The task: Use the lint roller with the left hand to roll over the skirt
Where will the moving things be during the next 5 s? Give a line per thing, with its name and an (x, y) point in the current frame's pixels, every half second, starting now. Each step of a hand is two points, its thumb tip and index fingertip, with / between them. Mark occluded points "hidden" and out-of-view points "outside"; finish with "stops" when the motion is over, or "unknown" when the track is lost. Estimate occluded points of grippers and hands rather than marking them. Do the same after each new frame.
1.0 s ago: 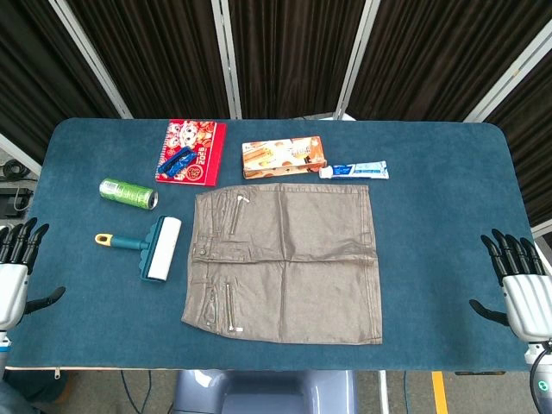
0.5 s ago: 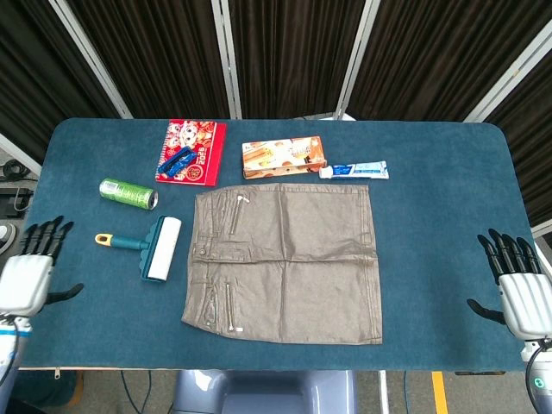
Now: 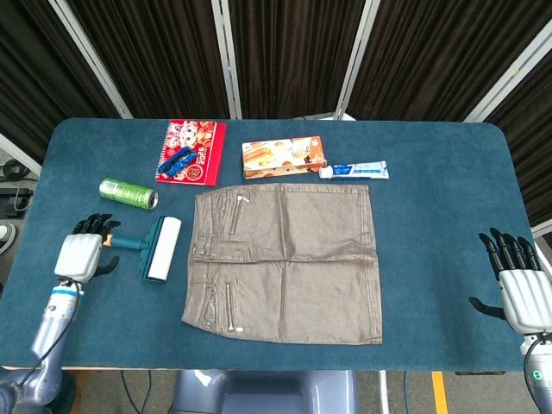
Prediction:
teal lint roller with white roll: (150, 248) (150, 248) (154, 248) (157, 248) (157, 248) (161, 246) (171, 241) (203, 240) (255, 257) (272, 274) (240, 262)
left robot hand: (118, 257)/(120, 223) (131, 253)/(135, 229) (143, 252)/(148, 230) (146, 251)/(151, 234) (146, 250)/(151, 237) (149, 249)/(154, 235) (159, 245)/(162, 232) (192, 242)/(198, 227) (246, 253)/(255, 238) (270, 269)/(278, 255) (238, 257)/(246, 244)
right robot hand: (469, 298)/(480, 234) (469, 298)/(479, 235) (470, 298)/(480, 235) (471, 298)/(479, 235) (470, 299)/(479, 236) (470, 299)/(479, 236) (470, 299)/(479, 236) (471, 298)/(481, 235) (477, 297)/(489, 234) (483, 295)/(499, 231) (483, 294)/(499, 231)

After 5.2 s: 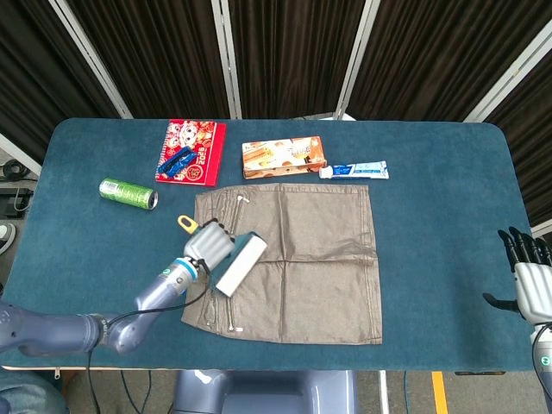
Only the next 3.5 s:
teal lint roller with white roll: (227, 257) (230, 260) (263, 279) (280, 288) (253, 271) (204, 251) (168, 246) (152, 246)
left robot hand: (226, 253)/(234, 240) (229, 256)/(236, 243) (259, 258)/(270, 262) (274, 250)/(288, 270) (245, 234)/(259, 253) (196, 230)/(210, 235) (164, 245)/(171, 232) (147, 244)/(153, 229)

